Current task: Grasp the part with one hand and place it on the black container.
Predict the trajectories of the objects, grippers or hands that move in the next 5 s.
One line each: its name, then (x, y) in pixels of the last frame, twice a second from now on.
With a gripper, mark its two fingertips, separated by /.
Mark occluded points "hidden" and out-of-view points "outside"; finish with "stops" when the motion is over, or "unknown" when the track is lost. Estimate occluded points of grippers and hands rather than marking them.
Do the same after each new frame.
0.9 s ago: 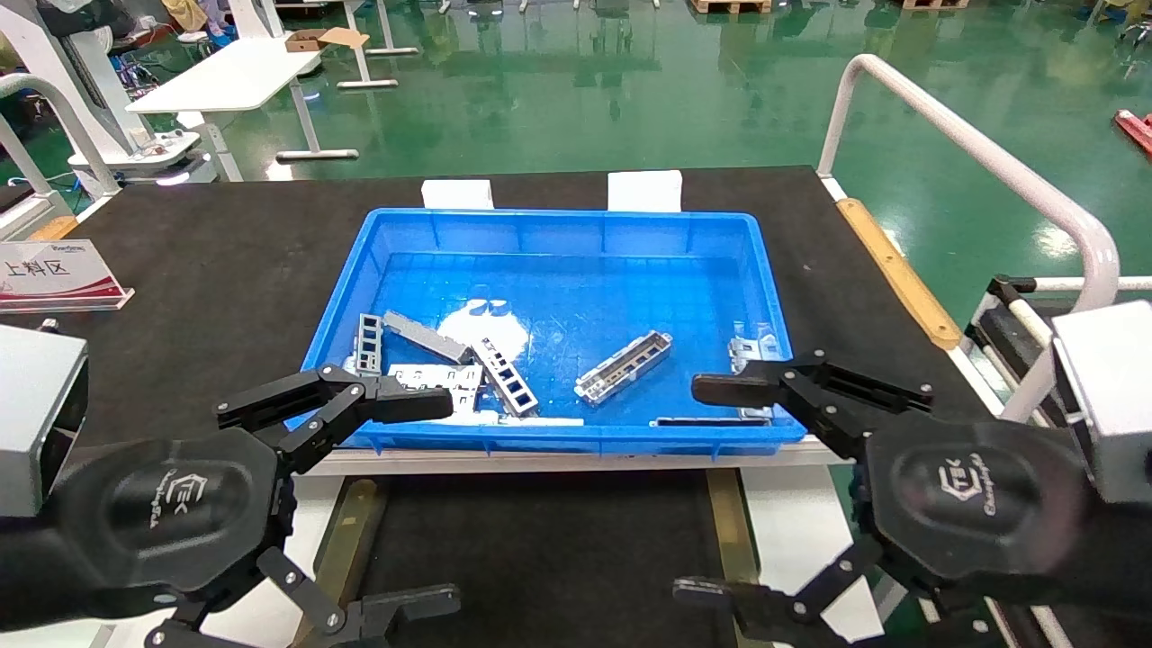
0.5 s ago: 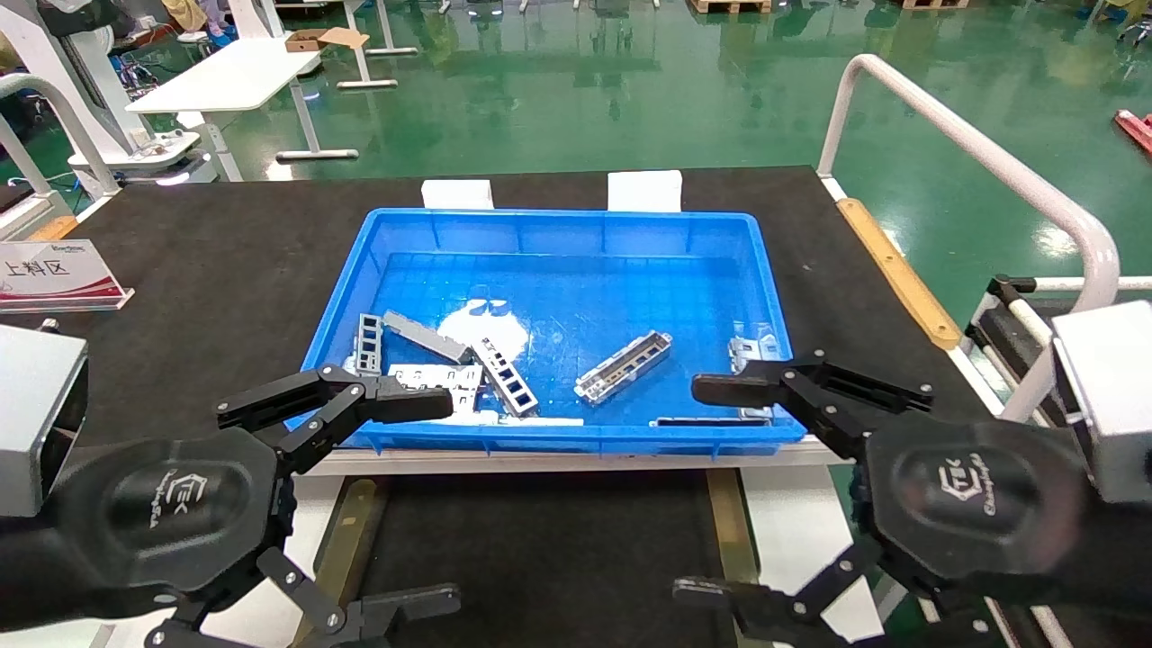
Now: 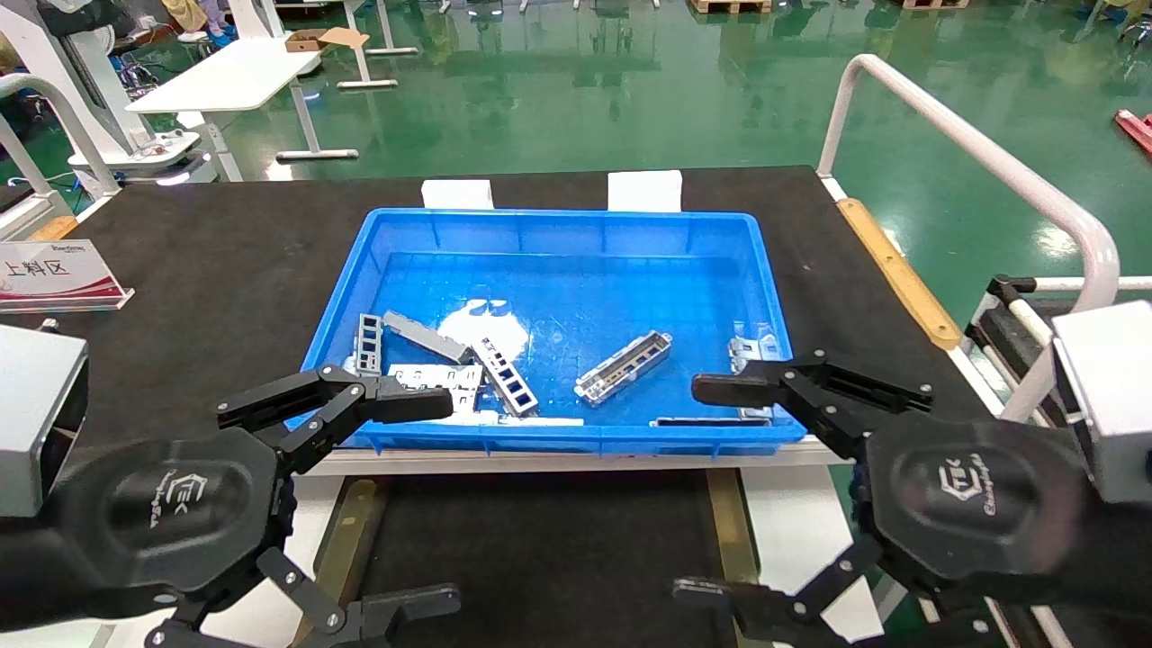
grey slotted metal part: (623, 365) (623, 365) (623, 365) (623, 365) (623, 365) (621, 363) (618, 360) (614, 357) (619, 338) (665, 280) (700, 341)
robot's left gripper: (407, 567)/(407, 409) (437, 525)/(428, 385) (538, 393)/(506, 309) (596, 335)/(556, 281) (597, 363)/(557, 314) (591, 382)/(552, 335) (593, 380)/(558, 341) (587, 371)/(567, 349) (588, 357)/(576, 346) (615, 275)/(603, 264) (646, 342)/(637, 324)
robot's right gripper: (711, 606)/(710, 395) (711, 606)/(710, 395) (711, 606)/(710, 395) (711, 606)/(710, 395) (711, 606)/(710, 395) (710, 604)/(709, 395) (697, 584)/(698, 406) (676, 536)/(679, 438) (670, 498)/(670, 470) stops

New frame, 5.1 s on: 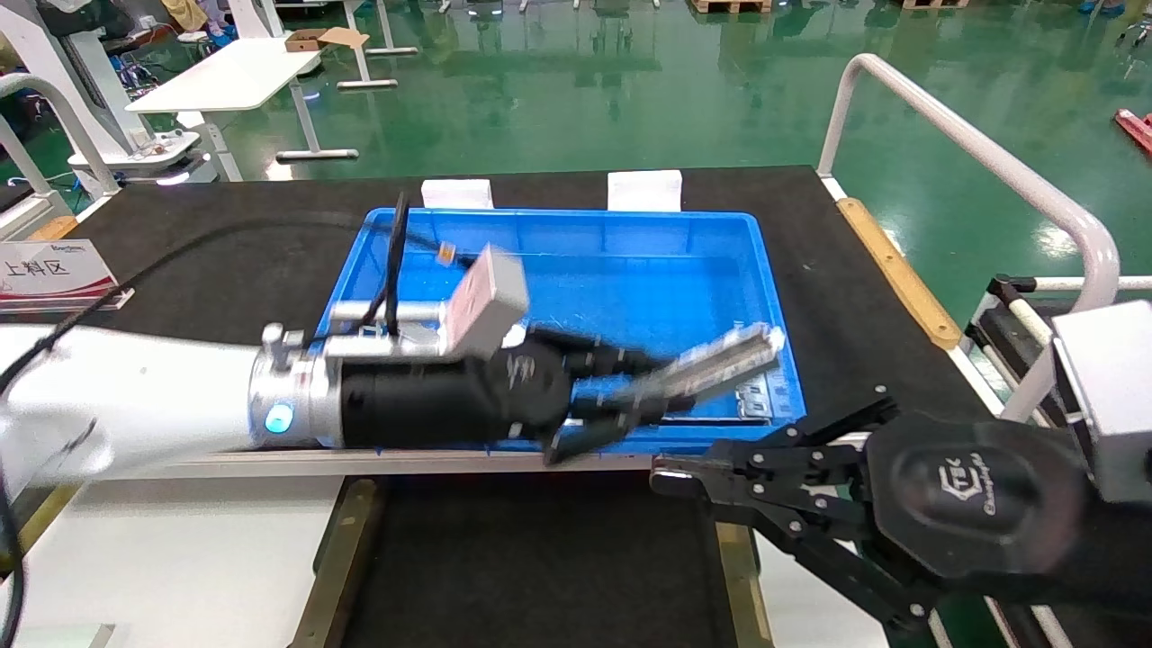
grey slotted metal part: (702, 373) (619, 549) (585, 565) (567, 539) (551, 530) (547, 534) (550, 539) stops
robot's left gripper: (638, 377)/(630, 357) (580, 542)/(571, 522) (560, 570)/(547, 559) (547, 545)/(533, 542) (531, 539)/(517, 540) (525, 547)/(512, 550) (523, 553)/(510, 556) (530, 549)/(511, 552) (542, 553)/(503, 541) (556, 594)/(511, 542) (542, 605)/(508, 520)
robot's right gripper: (669, 489)/(670, 478) (669, 489)/(670, 478) (669, 489)/(670, 478) (669, 489)/(670, 478) (669, 489)/(669, 478) (669, 489)/(669, 478) (669, 489)/(670, 478) (670, 502)/(671, 466) (679, 545)/(682, 432) (700, 589)/(701, 404) (710, 605)/(709, 395)

